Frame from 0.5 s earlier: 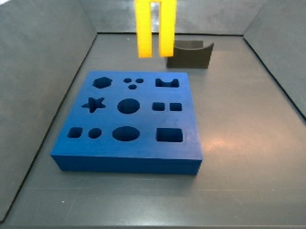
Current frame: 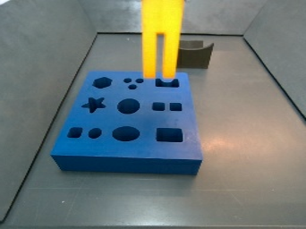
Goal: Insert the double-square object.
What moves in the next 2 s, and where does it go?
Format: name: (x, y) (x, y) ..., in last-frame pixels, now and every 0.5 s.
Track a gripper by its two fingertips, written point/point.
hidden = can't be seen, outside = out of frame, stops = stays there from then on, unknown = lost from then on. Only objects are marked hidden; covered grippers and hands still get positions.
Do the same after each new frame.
yellow double-square peg: (162, 28) (171, 43) (177, 56) (175, 61) (172, 65)
robot gripper: outside outside (158, 40)/(202, 42) (155, 45)/(199, 47) (153, 50)/(195, 52)

